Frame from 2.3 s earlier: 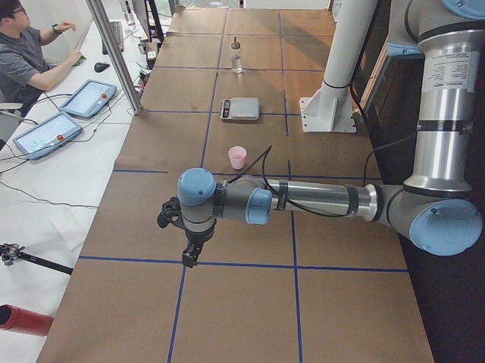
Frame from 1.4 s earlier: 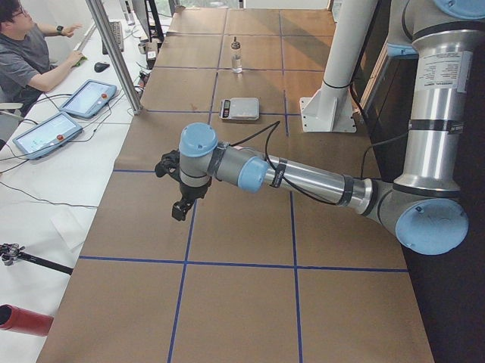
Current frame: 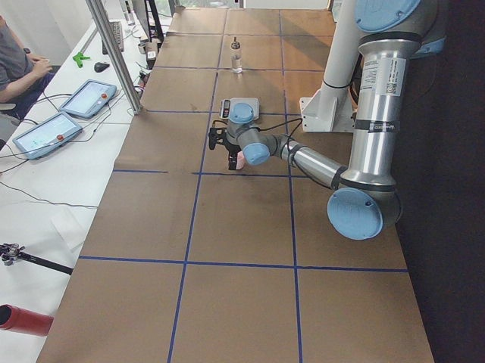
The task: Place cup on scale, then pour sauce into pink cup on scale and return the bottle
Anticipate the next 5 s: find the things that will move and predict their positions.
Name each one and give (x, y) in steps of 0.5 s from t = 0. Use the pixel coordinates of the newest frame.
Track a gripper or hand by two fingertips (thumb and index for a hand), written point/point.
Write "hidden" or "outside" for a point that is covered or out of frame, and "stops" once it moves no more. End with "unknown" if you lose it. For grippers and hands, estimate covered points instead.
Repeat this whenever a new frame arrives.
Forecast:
pink cup: (237, 157) (237, 157) (237, 154) (235, 141) (233, 127) (236, 113) (242, 99) stops
person's left hand: (38, 61)/(47, 62) (35, 62)/(44, 62) (35, 63)/(44, 61) (45, 62)/(54, 60) (55, 61)/(64, 59) outside outside outside outside outside outside
person's right hand: (45, 61)/(52, 66) (42, 76)/(47, 80) (39, 87)/(44, 90) (39, 89)/(43, 92) (39, 91)/(43, 94) (38, 93)/(41, 97) (36, 95)/(39, 100) (36, 95)/(38, 100) (36, 95)/(37, 101) (35, 97)/(35, 103) (33, 98)/(32, 106)
robot's left gripper: (230, 169)/(231, 151) (237, 165)/(237, 149) (237, 166)/(237, 154) (237, 161)/(237, 161) (237, 141)/(237, 140) (237, 108)/(236, 108) (245, 103)/(244, 102) (246, 102)/(246, 102) (246, 104)/(243, 97) (231, 98)/(227, 83) (201, 105)/(202, 89)
robot's right gripper: (238, 5)/outside (237, 5)/outside (237, 5)/outside (237, 5)/outside (237, 5)/outside (237, 5)/outside (237, 5)/(237, 0) (237, 5)/(236, 0) (236, 3)/outside (244, 7)/(245, 3) (254, 21)/(256, 16)

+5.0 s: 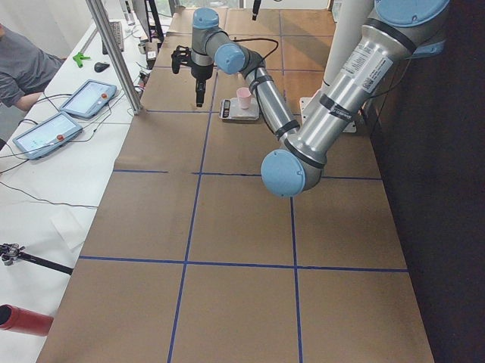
robot's left gripper: (200, 107)/(201, 91) (176, 151)/(187, 135) (168, 189)/(187, 175) (168, 196)/(187, 182) (168, 197)/(187, 183) (167, 197)/(187, 183) (166, 197)/(186, 183) (166, 196)/(186, 182) (166, 197)/(186, 182) (166, 198)/(186, 184) (166, 213)/(187, 198)
robot's right gripper: (254, 22)/(256, 16) (257, 41)/(259, 33) (251, 53)/(254, 44) (244, 60)/(247, 51) (242, 63)/(244, 53) (239, 65)/(241, 54) (235, 66)/(237, 55) (234, 65)/(235, 55) (231, 62)/(232, 54) (229, 58)/(228, 49) (229, 59)/(225, 47)

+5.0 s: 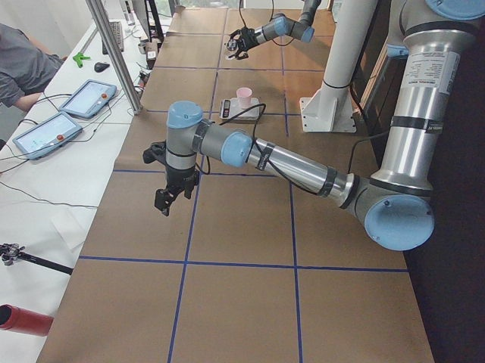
clear glass sauce bottle: (232, 48) (233, 53) (235, 57) (236, 61) (234, 58) (234, 57) (236, 61) (237, 61) (237, 60) (236, 58) (235, 52)
robot's left gripper: (166, 215)/(187, 200) (178, 243)/(197, 225) (180, 250)/(199, 231) (181, 258)/(200, 238) (182, 261)/(200, 240) (181, 261)/(200, 240) (180, 259)/(198, 238) (178, 258)/(197, 237) (178, 257)/(197, 237) (177, 256)/(196, 235) (175, 253)/(195, 233)
robot's right gripper: (229, 59)/(226, 47) (233, 62)/(230, 51) (235, 68)/(232, 57) (233, 66)/(230, 56) (230, 61)/(227, 54) (229, 60)/(226, 53) (233, 67)/(230, 57) (235, 73)/(232, 61) (235, 74)/(232, 62) (232, 66)/(230, 56) (232, 60)/(232, 52)

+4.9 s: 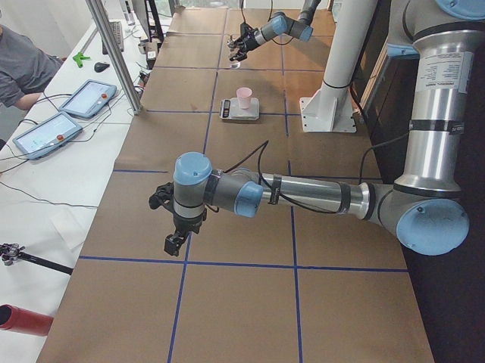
person's left hand: outside (64, 61)/(68, 59) outside outside outside outside outside (71, 52)/(76, 48) outside outside outside
robot's right gripper: (231, 61)/(231, 53) (235, 57)/(235, 51) (236, 58)/(237, 52) (236, 60)/(237, 54) (237, 63)/(238, 57) (237, 63)/(238, 54) (242, 65)/(243, 56) (255, 63)/(255, 52) (260, 44)/(260, 34) (251, 16)/(248, 8) (246, 4)/outside

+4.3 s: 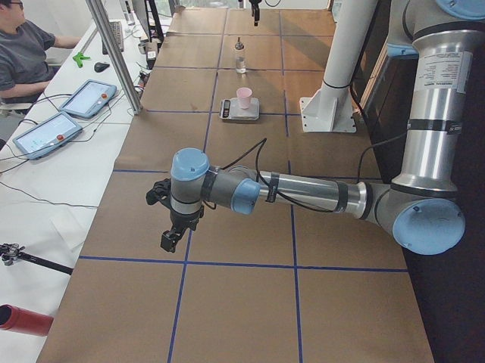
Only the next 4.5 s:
robot's left gripper: (172, 250)/(192, 230) (173, 252)/(193, 232) (184, 264)/(202, 243) (195, 274)/(210, 251) (204, 271)/(217, 246) (204, 271)/(217, 245) (205, 267)/(211, 241) (199, 260)/(206, 234) stops
robot's right gripper: (256, 26)/(254, 18) (247, 6)/outside (245, 7)/(242, 1) (244, 11)/(243, 5) stops

